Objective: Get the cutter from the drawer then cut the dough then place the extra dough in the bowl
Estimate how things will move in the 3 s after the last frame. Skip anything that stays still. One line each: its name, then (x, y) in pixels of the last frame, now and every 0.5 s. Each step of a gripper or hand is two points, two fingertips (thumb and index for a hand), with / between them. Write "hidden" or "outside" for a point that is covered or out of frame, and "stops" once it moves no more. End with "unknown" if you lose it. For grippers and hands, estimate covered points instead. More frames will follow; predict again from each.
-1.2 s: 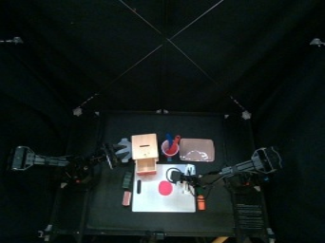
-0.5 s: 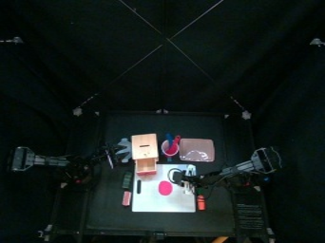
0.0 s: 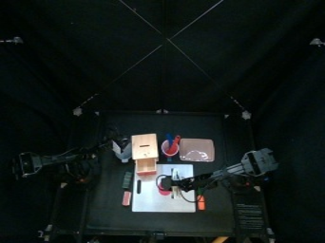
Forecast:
wooden drawer with red front: (146, 166) (146, 166) (146, 166) (146, 166) (146, 164) (146, 160) (146, 156)
left gripper: (128, 139)/(129, 142) (131, 132)/(132, 134) (138, 132)/(139, 133) (143, 133)/(143, 135) (144, 135)/(145, 137) stops
right gripper: (169, 183)/(169, 180) (159, 185)/(159, 183) (152, 182)/(153, 180) (149, 179)/(150, 177) (149, 175)/(149, 173) (148, 171)/(149, 169) (148, 168)/(149, 166)
hand on the left: outside (102, 241)/(99, 235) (112, 241)/(112, 229) (117, 241)/(119, 230) (119, 241)/(122, 232) (122, 241)/(125, 234) (123, 241)/(127, 235)

